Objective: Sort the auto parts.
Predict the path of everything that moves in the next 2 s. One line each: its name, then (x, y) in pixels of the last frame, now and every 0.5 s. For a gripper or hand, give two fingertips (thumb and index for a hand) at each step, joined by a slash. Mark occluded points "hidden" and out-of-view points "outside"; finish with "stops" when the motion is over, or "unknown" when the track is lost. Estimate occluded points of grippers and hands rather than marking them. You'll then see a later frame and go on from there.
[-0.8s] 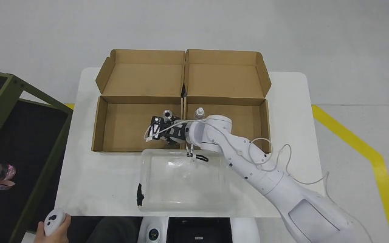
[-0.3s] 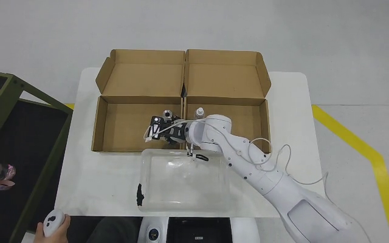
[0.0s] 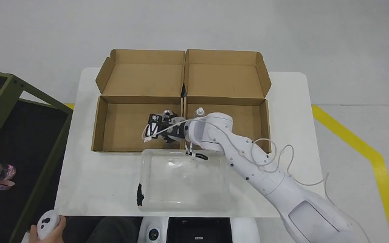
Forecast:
human hand: (33, 226)/(62, 216) (16, 242)/(47, 228) outside outside outside
robot's right gripper: (156, 138)/(161, 115) (148, 136)/(154, 110) (162, 146)/(172, 114) (202, 148)/(219, 117) (236, 152)/(264, 124)

